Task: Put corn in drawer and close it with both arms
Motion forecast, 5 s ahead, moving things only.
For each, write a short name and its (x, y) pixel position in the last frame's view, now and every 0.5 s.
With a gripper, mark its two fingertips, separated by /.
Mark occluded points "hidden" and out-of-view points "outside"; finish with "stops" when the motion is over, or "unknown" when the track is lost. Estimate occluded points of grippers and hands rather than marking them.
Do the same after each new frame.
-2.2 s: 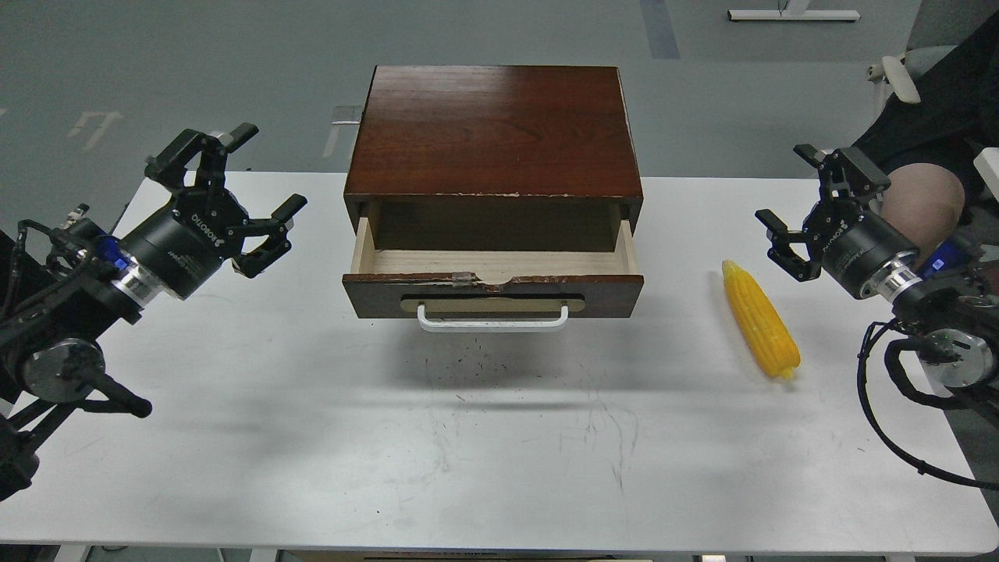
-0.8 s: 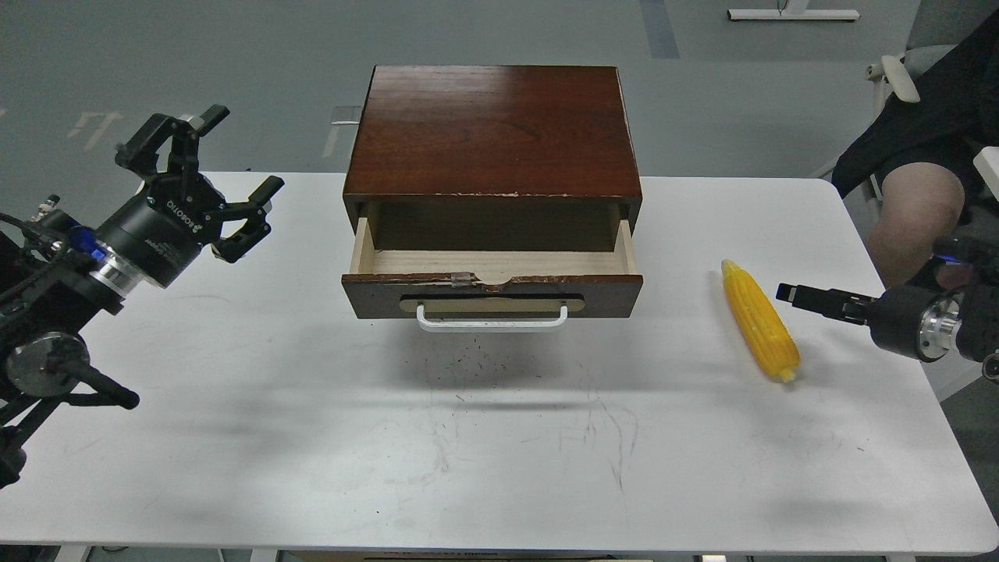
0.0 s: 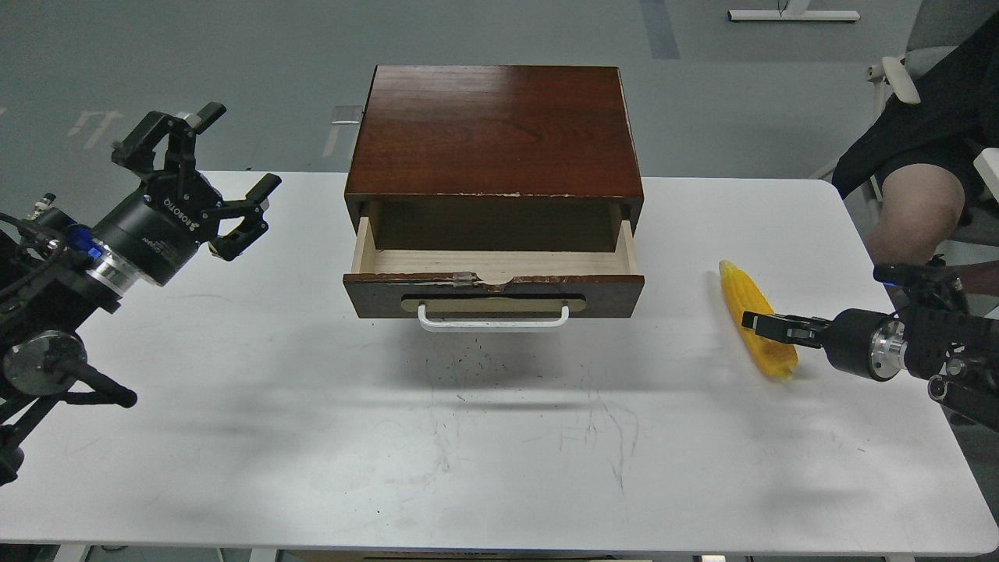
yellow corn cob: (757, 320) (741, 170) (568, 92) (467, 207) (479, 241) (494, 251) (490, 257) stops
robot's left gripper: (209, 100)/(266, 165) (207, 94)/(265, 159) (207, 91)/(265, 157) (200, 87)/(259, 153) (186, 77)/(247, 144) (185, 76)/(247, 144) (188, 78)/(249, 146) (200, 84)/(260, 151) (201, 83)/(262, 149) (438, 96)/(444, 132) (583, 363)/(579, 359)
robot's right gripper: (752, 321)/(759, 322) (742, 183)/(746, 186) (525, 90)/(533, 88) (482, 227)/(486, 215) (486, 266)/(500, 220) (479, 253)/(501, 191) (497, 25)/(548, 31) (750, 15)/(731, 82) (772, 122)/(740, 182) (766, 127)/(734, 186) (766, 134)/(735, 193)

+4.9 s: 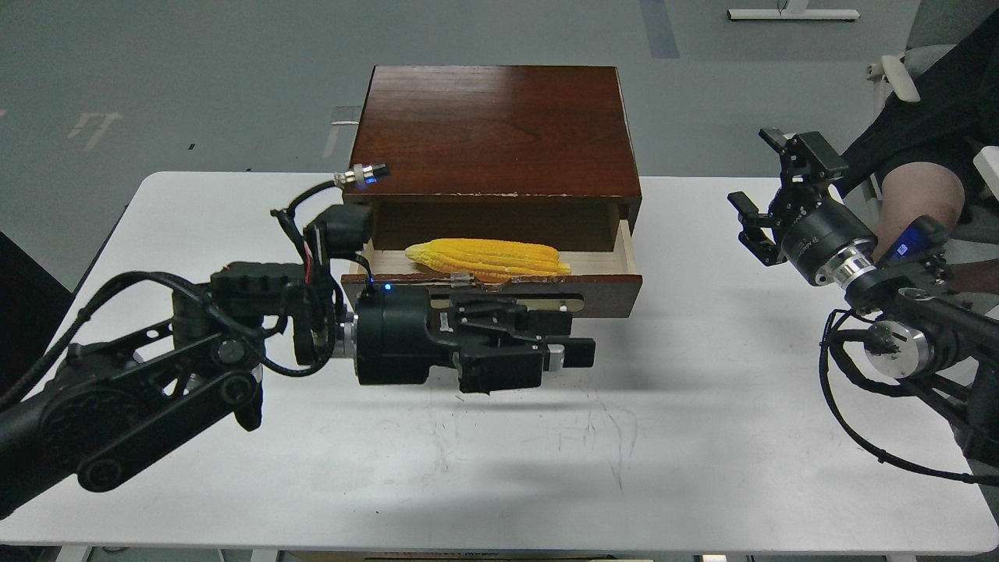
yellow corn cob: (489, 259) (489, 259) (489, 259) (487, 256) (487, 242) (488, 230) (487, 223) hidden hidden hidden hidden
wooden drawer with white handle: (493, 272) (493, 272) (493, 272) (491, 268) (490, 254) (490, 241) (490, 232) (492, 216) (492, 210) stops
robot's left gripper: (594, 332)/(584, 319) (530, 352)/(530, 352) (499, 333)/(499, 333) (486, 328)/(486, 328) (475, 311)/(475, 311) (463, 292)/(463, 292) (451, 283)/(451, 283) (442, 261)/(442, 261) (436, 252)/(436, 252) (440, 259)/(440, 259) (359, 145)/(382, 205)
robot's right gripper: (765, 133)/(734, 192) (769, 136)/(738, 195) (768, 137)/(737, 196) (768, 137)/(737, 196) (769, 140)/(738, 198) (770, 140)/(739, 199) (771, 140)/(740, 199) (773, 146)/(742, 204) (776, 145)/(745, 203) (778, 144)/(747, 203) (788, 137)/(754, 196)

